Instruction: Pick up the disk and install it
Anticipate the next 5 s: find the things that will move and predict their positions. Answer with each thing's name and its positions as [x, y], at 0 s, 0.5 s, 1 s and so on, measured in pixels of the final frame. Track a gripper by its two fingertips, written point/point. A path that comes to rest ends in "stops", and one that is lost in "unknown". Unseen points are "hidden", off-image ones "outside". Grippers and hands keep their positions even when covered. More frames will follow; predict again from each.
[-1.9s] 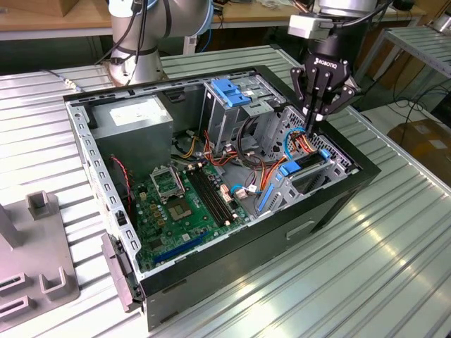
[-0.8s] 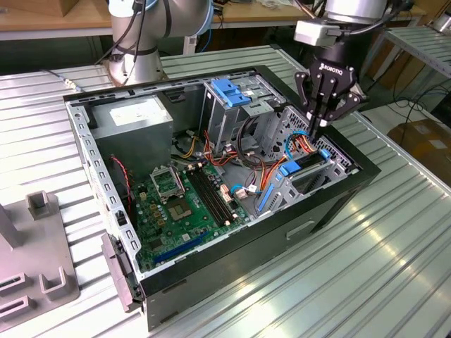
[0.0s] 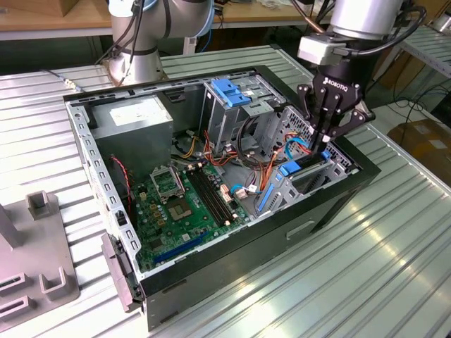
gripper: [317, 149]/[320, 150] [312, 146]/[315, 148] [309, 144]/[311, 146] [309, 145]/[312, 148] [308, 146]/[310, 148] [310, 148]/[312, 150] stops

